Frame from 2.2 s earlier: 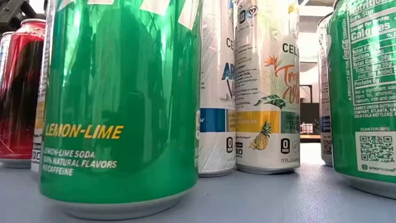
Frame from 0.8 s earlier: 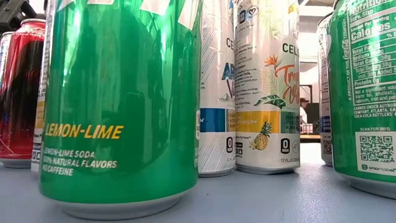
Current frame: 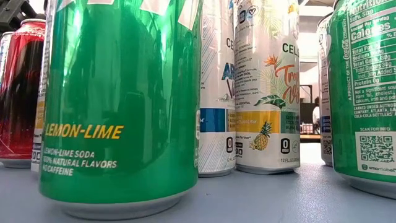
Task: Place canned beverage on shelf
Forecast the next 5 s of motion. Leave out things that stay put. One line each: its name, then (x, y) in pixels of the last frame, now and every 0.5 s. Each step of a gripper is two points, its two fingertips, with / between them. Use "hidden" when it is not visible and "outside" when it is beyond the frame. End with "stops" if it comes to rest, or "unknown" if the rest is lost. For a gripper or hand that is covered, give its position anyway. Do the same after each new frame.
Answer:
robot's left gripper: (104, 65)/(89, 38) (104, 65)/(90, 38) (107, 62)/(100, 29) (108, 71)/(108, 41) (108, 72)/(109, 41) (107, 75)/(110, 44) (107, 75)/(111, 46) (107, 76)/(111, 46) (107, 76)/(111, 46) (107, 76)/(111, 46) (111, 47)/(106, 15)
robot's right gripper: (351, 59)/(351, 59) (351, 59)/(351, 59) (351, 59)/(351, 59) (343, 62)/(343, 62) (325, 52)/(325, 52) (315, 57)/(315, 57) (311, 46)/(311, 46) (311, 42)/(311, 42) (309, 48)/(309, 48) (314, 20)/(314, 20) outside/(317, 3)

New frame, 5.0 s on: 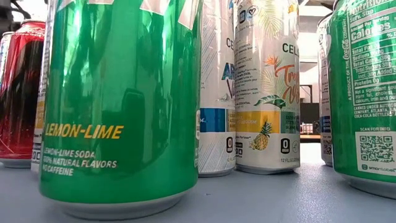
robot's left gripper: (111, 47)/(106, 15) outside outside outside outside outside outside outside outside stops
robot's right gripper: outside/(317, 3) outside/(308, 3) outside outside outside outside outside outside outside outside/(315, 20) outside/(319, 36)

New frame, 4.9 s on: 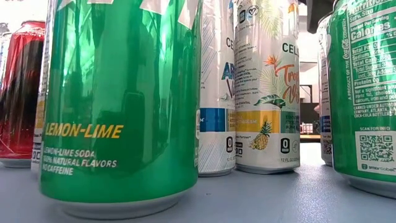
white Celsius can with blue band: (346, 90) (347, 88) (348, 84) (350, 77) (348, 41) hidden hidden hidden hidden hidden hidden
robot's right gripper: outside/(315, 25) outside/(330, 64) (393, 26)/(334, 56) (385, 25)/(339, 53) outside/(331, 6) outside outside/(253, 1) (208, 45)/(217, 53) (197, 69)/(206, 74) (224, 86)/(231, 87) (226, 91)/(232, 92)

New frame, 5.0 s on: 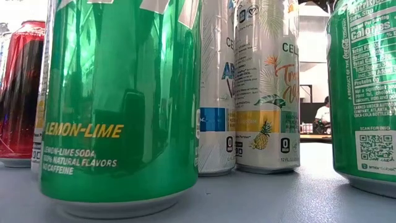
robot's left gripper: outside outside outside outside (133, 1)/outside outside outside stops
robot's right gripper: (226, 91)/(232, 92) (224, 91)/(230, 93) (217, 94)/(222, 96) (213, 91)/(217, 95) (210, 83)/(214, 89) (224, 38)/(226, 42) (229, 58)/(229, 58) (226, 86)/(226, 86) (219, 92)/(219, 92) (204, 94)/(204, 94) (207, 92)/(207, 92)

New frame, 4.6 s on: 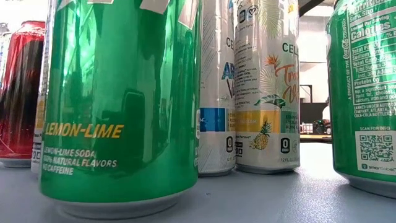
robot's right gripper: (202, 95)/(202, 95) (210, 95)/(210, 95) (208, 96)/(208, 96) (204, 92)/(204, 92) (205, 94)/(205, 94) (200, 100)/(200, 100) (202, 101)/(202, 101) (199, 97)/(199, 97) (198, 101)/(198, 101) (198, 99)/(198, 99) (198, 97)/(198, 97)

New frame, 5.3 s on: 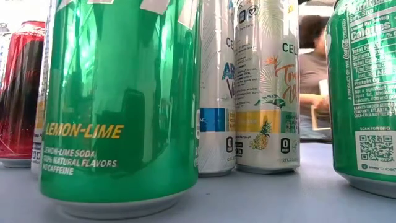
robot's right gripper: (209, 72)/(209, 72) (258, 19)/(258, 19) outside outside outside outside outside outside outside outside/(181, 4) outside/(192, 13)

